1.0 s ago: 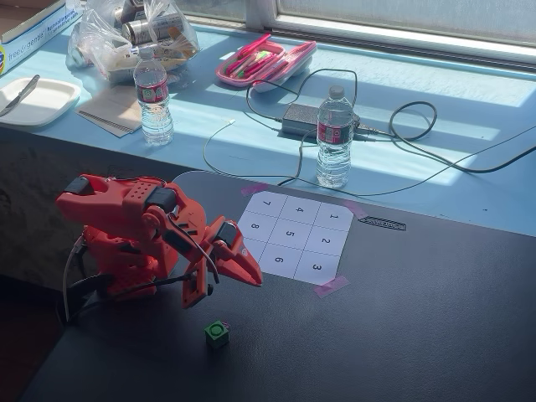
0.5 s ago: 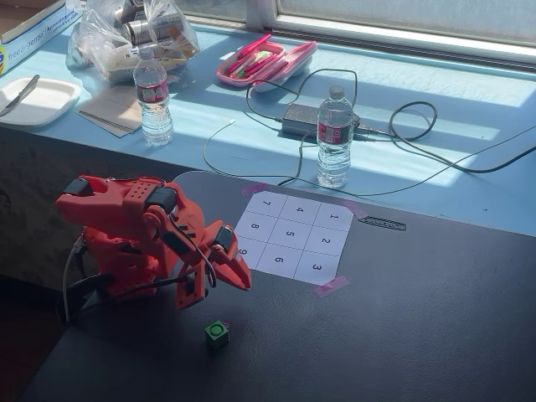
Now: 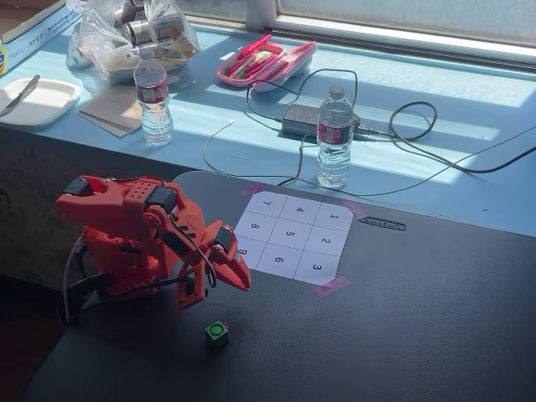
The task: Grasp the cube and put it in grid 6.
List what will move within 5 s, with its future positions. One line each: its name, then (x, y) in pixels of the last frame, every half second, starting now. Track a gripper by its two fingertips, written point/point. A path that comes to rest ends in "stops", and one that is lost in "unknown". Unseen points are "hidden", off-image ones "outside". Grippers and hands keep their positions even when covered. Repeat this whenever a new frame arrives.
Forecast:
green cube: (217, 334) (217, 334) (217, 334) (217, 334) (217, 334) (217, 334) (216, 335) (215, 334) (225, 321) (254, 282) hidden
gripper: (245, 292)/(245, 292) (239, 298)/(239, 298) (228, 307)/(228, 307) (223, 310)/(232, 313) (216, 314)/(227, 322) (211, 322)/(224, 336) (207, 326)/(221, 343) (206, 335)/(215, 349) (210, 333)/(216, 339) (249, 288)/(258, 292) (264, 248)/(275, 250)

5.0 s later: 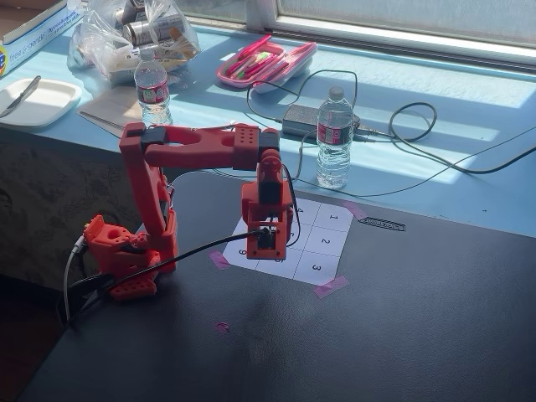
gripper: (264, 248)/(275, 250) (270, 255)/(280, 256) (273, 260)/(283, 261) (268, 258)/(292, 261) (276, 236)/(278, 235) (248, 292)/(248, 292) (238, 304)/(238, 304) (233, 301)/(233, 301) (237, 298)/(238, 298) stops

